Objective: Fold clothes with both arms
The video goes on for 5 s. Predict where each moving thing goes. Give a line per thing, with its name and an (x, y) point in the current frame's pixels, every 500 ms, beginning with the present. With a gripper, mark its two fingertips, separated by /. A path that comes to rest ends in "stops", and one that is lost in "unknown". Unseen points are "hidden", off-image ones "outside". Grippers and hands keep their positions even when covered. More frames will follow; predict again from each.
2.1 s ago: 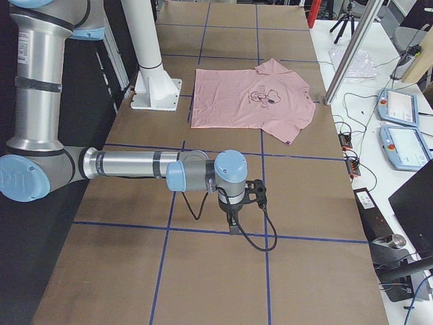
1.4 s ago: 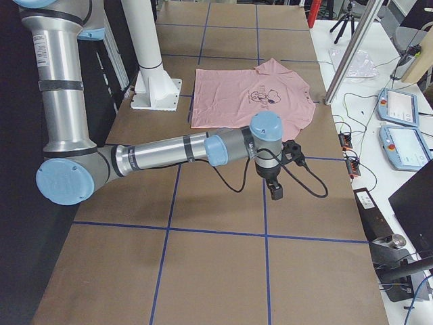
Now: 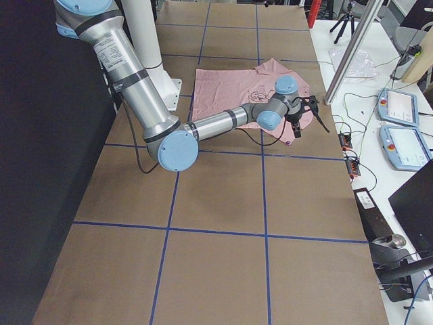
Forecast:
robot's right gripper: (296, 123)/(298, 137) (293, 129)/(294, 139) (290, 135)/(291, 143) (289, 138)/(290, 147) (289, 140)/(289, 146) (289, 139)/(289, 145) (289, 142)/(289, 144) (291, 133)/(291, 133) (289, 112)/(289, 112) (283, 104)/(283, 105) (285, 96)/(285, 104)

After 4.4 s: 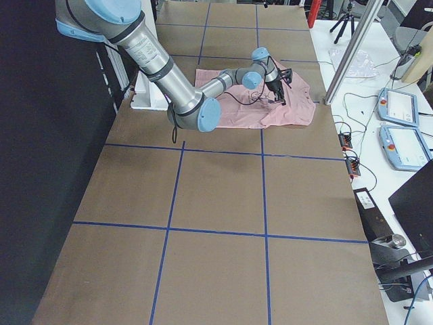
robot's left gripper: (274, 4)/(266, 10) (274, 5)/(266, 11) (271, 18)/(266, 23) (272, 36)/(271, 41) (274, 54)/(273, 59) (273, 58)/(273, 63) (272, 60)/(272, 63) (273, 61)/(273, 61) (274, 63)/(274, 63) (274, 75)/(274, 75) (272, 71)/(273, 75)
robot's right gripper: (284, 105)/(284, 105) (284, 99)/(284, 104) (292, 95)/(294, 107) (298, 115)/(304, 129) (298, 123)/(305, 138) (298, 123)/(305, 139) (298, 124)/(305, 139) (298, 124)/(304, 140) (298, 124)/(304, 140) (297, 124)/(304, 140) (294, 116)/(299, 132)

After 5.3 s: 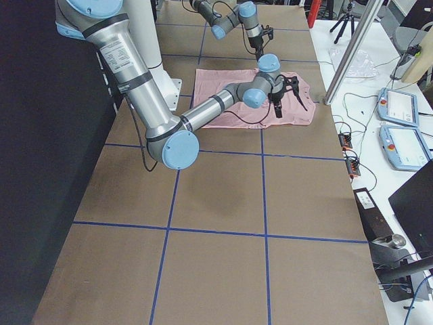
robot's left gripper: (263, 61)/(262, 68) (237, 59)/(235, 64) (214, 65)/(213, 70) (205, 66)/(204, 72) (198, 71)/(197, 75) stops
robot's right gripper: (278, 102)/(279, 117) (233, 92)/(231, 105) (209, 96)/(206, 109) (205, 96)/(202, 109) (205, 96)/(202, 108) (205, 96)/(202, 108) (205, 96)/(202, 108) (204, 102)/(201, 114) (200, 112)/(197, 121) (199, 119)/(197, 127) (198, 121)/(196, 128)

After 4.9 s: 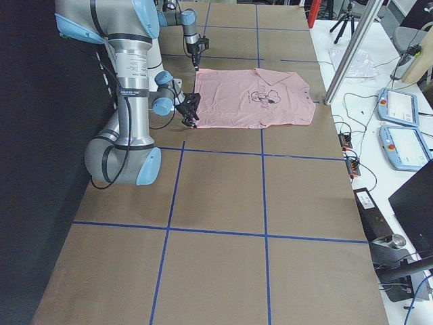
pink T-shirt: (252, 98) (252, 98) (251, 98) (246, 95) (240, 93) (235, 90) (243, 95) (248, 95) (252, 96) (255, 97) (256, 97)
robot's left gripper: (198, 72)/(198, 72) (198, 72)/(198, 72) (198, 72)/(198, 72) (197, 71)/(197, 71) (192, 54)/(192, 54) (195, 35)/(195, 35) (212, 41)/(212, 41) (233, 51)/(233, 51) (252, 54)/(252, 54) (272, 61)/(272, 63) (275, 55)/(274, 63)
robot's right gripper: (198, 120)/(196, 128) (197, 122)/(195, 129) (197, 126)/(196, 127) (197, 124)/(197, 124) (192, 108)/(192, 108) (187, 85)/(187, 85) (211, 81)/(211, 81) (240, 91)/(240, 91) (262, 101)/(262, 102) (286, 117)/(286, 119) (290, 117)/(291, 127)

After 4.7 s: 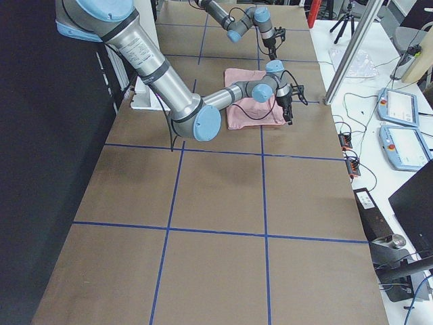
pink T-shirt: (256, 97) (256, 97) (256, 97) (256, 97) (256, 97) (256, 97) (256, 97) (256, 95) (256, 93) (260, 90) (267, 85)
robot's left gripper: (275, 60)/(274, 64) (273, 52)/(271, 61) (248, 54)/(246, 61) (230, 65)/(229, 71) (228, 68)/(228, 73) (228, 70)/(228, 73) (228, 71)/(227, 74) (226, 73)/(226, 73) (231, 69)/(231, 69) (259, 60)/(259, 60) (284, 56)/(284, 56)

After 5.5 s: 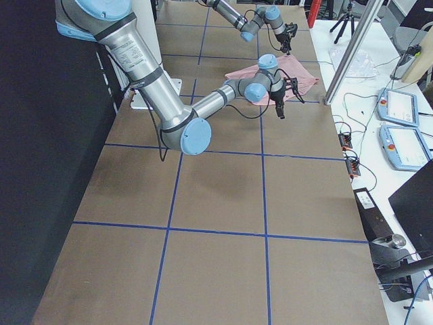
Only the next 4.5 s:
pink T-shirt: (273, 80) (273, 80) (273, 80) (273, 80) (273, 80) (273, 80) (271, 82) (267, 85) (255, 92) (246, 97)
robot's left gripper: (289, 52)/(288, 56) (290, 47)/(286, 56) (290, 48)/(286, 56) (289, 48)/(286, 56) (289, 48)/(285, 56) (289, 48)/(285, 56) (289, 48)/(285, 56) (289, 47)/(286, 56) (285, 50)/(282, 57) (263, 57)/(261, 62)
robot's right gripper: (282, 105)/(282, 118) (272, 93)/(270, 102) (266, 95)/(264, 101) (262, 98)/(261, 104) (261, 100)/(260, 105) (260, 101)/(259, 105) (259, 103)/(259, 103) (245, 100)/(245, 100) (220, 101)/(220, 101) (208, 104)/(207, 104)

